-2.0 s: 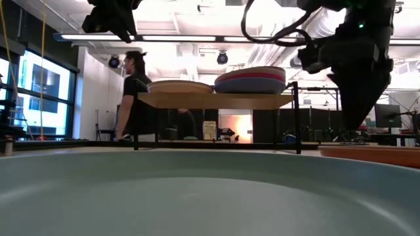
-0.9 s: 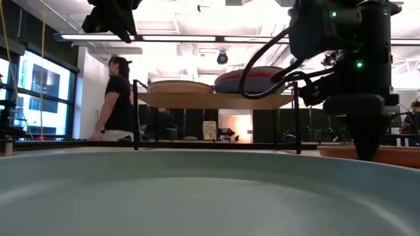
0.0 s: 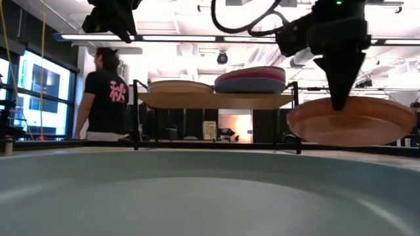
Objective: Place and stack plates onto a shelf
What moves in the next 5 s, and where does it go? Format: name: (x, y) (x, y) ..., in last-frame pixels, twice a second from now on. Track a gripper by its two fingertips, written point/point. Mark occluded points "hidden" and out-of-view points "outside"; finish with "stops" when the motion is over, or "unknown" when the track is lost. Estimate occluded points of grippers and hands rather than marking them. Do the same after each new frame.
orange plate: (351, 121) (304, 85) (282, 55) (235, 28) (198, 18) (177, 34) (178, 57) (180, 71) (180, 77) (179, 81) (178, 85)
robot's left gripper: (131, 43)/(135, 37) (129, 43)/(133, 38) (125, 45)/(129, 40) (119, 45)/(124, 40) (103, 36)/(108, 30) (101, 31)/(106, 26) stops
robot's right gripper: (337, 112)/(337, 112) (299, 60)/(299, 60) (285, 30)/(285, 30) outside outside (192, 24)/(192, 24) (191, 59)/(191, 59) (192, 69)/(192, 69) stops

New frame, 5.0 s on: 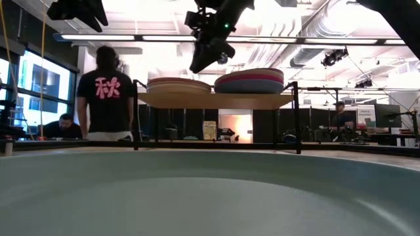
pale green plate: (197, 203) (197, 203) (197, 203) (197, 203) (197, 203) (197, 203) (197, 203) (196, 203) (196, 203) (188, 189) (150, 119)
robot's left gripper: (102, 32)/(107, 27) (102, 31)/(106, 26) (122, 35)/(126, 29) (137, 62)/(141, 55) (143, 93)/(147, 86) (135, 122)/(138, 113) (136, 144)/(139, 137) (132, 160)/(135, 154) (125, 179)/(128, 174) (125, 180)/(125, 180) (125, 162)/(126, 162)
robot's right gripper: (194, 72)/(192, 70) (210, 39)/(208, 41) (241, 22)/(237, 27) (245, 3)/(242, 11) outside/(245, 6) outside outside stops

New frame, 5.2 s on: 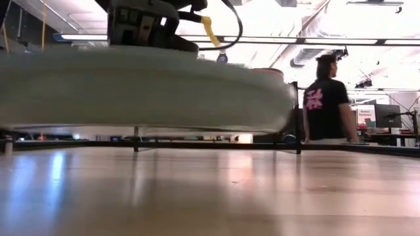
pale green plate: (135, 91) (183, 33) (190, 37) (186, 50) (181, 62) (180, 70) (179, 76) (179, 77) stops
robot's left gripper: (138, 138)/(138, 138) (161, 78)/(161, 77) (165, 56)/(166, 56) (161, 52)/(161, 52) (159, 69)/(159, 69) (156, 73)/(156, 73) (159, 78)/(159, 78) (159, 79)/(159, 79) (158, 80)/(161, 79) (158, 64)/(161, 62) (135, 28)/(137, 25)
robot's right gripper: outside outside outside outside (226, 6)/(230, 9) (228, 8)/(232, 12) (228, 8)/(232, 12) (230, 10)/(234, 13) (231, 10)/(234, 13) (233, 12)/(236, 15) (234, 3)/(237, 7)

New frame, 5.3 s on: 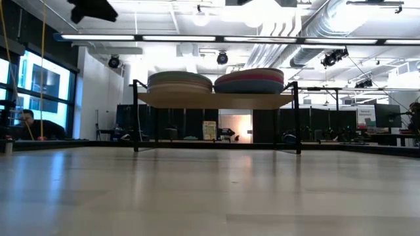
robot's left gripper: (117, 20)/(118, 17) (100, 20)/(101, 17) (108, 54)/(108, 51) (114, 77)/(114, 75) (116, 80)/(116, 79) (116, 82)/(117, 81) (116, 82)/(117, 81) (113, 58)/(112, 56) (104, 46)/(101, 44) (99, 42)/(97, 40) (99, 42)/(97, 40)
robot's right gripper: outside/(238, 1) (242, 18)/(244, 23) (278, 52)/(278, 58) (302, 76)/(301, 80) (311, 99)/(309, 103) (315, 108)/(313, 111) (315, 109)/(313, 112) (316, 81)/(313, 85) (323, 47)/(320, 52) stops

